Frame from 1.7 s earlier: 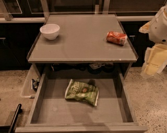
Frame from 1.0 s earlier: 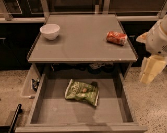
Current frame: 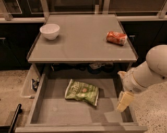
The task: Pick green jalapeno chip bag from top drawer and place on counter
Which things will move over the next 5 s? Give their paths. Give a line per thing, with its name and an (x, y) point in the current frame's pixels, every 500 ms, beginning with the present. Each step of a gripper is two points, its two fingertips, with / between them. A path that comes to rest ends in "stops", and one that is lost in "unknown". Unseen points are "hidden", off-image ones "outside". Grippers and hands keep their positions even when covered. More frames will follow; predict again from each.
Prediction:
robot gripper: (118, 73)/(118, 111) (115, 75)/(114, 112) (110, 77)/(107, 112) (104, 79)/(100, 113) (99, 81)/(95, 114) (97, 80)/(92, 112) (94, 79)/(90, 110) (93, 78)/(88, 109) (91, 78)/(86, 108) (90, 78)/(83, 107) (88, 79)/(82, 106)

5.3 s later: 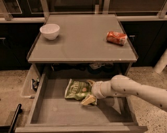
green jalapeno chip bag: (81, 91) (80, 91) (79, 91) (79, 91) (79, 90) (82, 89) (83, 87) (84, 83) (85, 80) (85, 75) (84, 69)
robot gripper: (87, 81)/(81, 104) (85, 83)/(81, 100) (85, 85)/(81, 98) (84, 85)/(81, 97) (84, 86)/(82, 96) (86, 84)/(84, 92) (87, 81)/(85, 89) (88, 77)/(87, 86) (90, 74)/(88, 83) (90, 69)/(89, 78) (89, 62)/(88, 72)

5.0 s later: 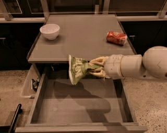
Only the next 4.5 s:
green jalapeno chip bag: (84, 69) (81, 53) (78, 46) (77, 39) (78, 34) (80, 33) (81, 34) (82, 35) (82, 36) (83, 39)
robot gripper: (89, 62)/(88, 72) (86, 46)/(85, 56) (84, 39)/(83, 49) (82, 32)/(81, 41) (83, 29)/(81, 37) (84, 29)/(83, 36) (86, 30)/(84, 37) (86, 31)/(84, 38) (86, 31)/(84, 38) (87, 29)/(82, 42)

